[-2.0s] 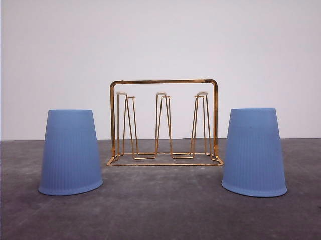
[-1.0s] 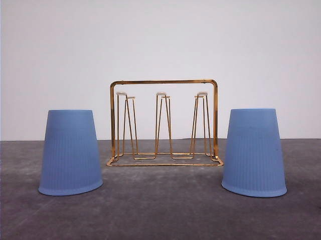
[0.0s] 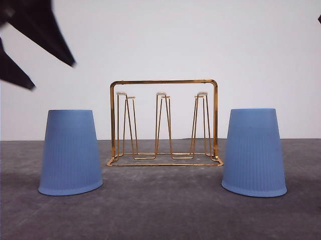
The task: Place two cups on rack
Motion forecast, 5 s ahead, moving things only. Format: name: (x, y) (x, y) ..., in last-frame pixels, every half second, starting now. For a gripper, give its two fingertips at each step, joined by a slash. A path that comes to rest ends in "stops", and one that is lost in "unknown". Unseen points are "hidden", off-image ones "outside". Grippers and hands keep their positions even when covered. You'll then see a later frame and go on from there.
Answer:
blue ribbed cup: (71, 152) (71, 152) (71, 143) (89, 122) (108, 100) (117, 109) (117, 119) stops
blue ribbed cup: (254, 153) (254, 153) (254, 153) (254, 153) (254, 153) (254, 153) (254, 153) (254, 153) (254, 153) (251, 153) (253, 126)
robot's left gripper: (41, 78)/(70, 60) (68, 140)/(98, 132) (75, 137)/(88, 135) (95, 67)/(108, 64) (114, 75)/(126, 73) (115, 110)/(133, 108) (107, 107)/(130, 105) (90, 65)/(109, 55) (37, 98)/(60, 83) outside/(22, 75) outside/(19, 76)
robot's right gripper: (315, 19)/outside (314, 17)/outside (314, 17)/outside (315, 17)/outside (316, 19)/outside (316, 19)/outside (316, 18)/outside (316, 19)/outside (285, 73)/(310, 87) (229, 122)/(253, 131) (231, 126)/(251, 134)

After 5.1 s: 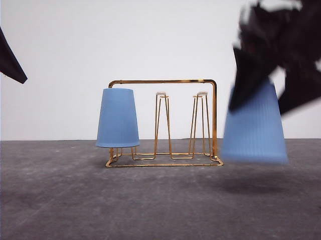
blue ribbed cup: (253, 121) (225, 65) (208, 88) (205, 115) (202, 118) stops
robot's left gripper: outside/(19, 76) outside/(19, 76) outside/(19, 76) outside/(19, 76) outside/(19, 76) outside/(19, 76) outside/(19, 76) (4, 86)/(8, 83) (8, 84)/(8, 84) (10, 77)/(10, 77) outside
robot's right gripper: (229, 103)/(249, 112) (203, 23)/(219, 30) (191, 97)/(206, 101) (187, 109)/(203, 112) (181, 109)/(206, 114) (200, 61)/(226, 69) (237, 56)/(266, 66) (271, 97)/(272, 97) (266, 86)/(266, 86) stops

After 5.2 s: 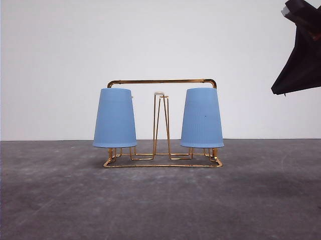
robot's right gripper: (266, 86)/(266, 86) (266, 86)/(266, 86) (266, 86)/(266, 86) outside outside stops

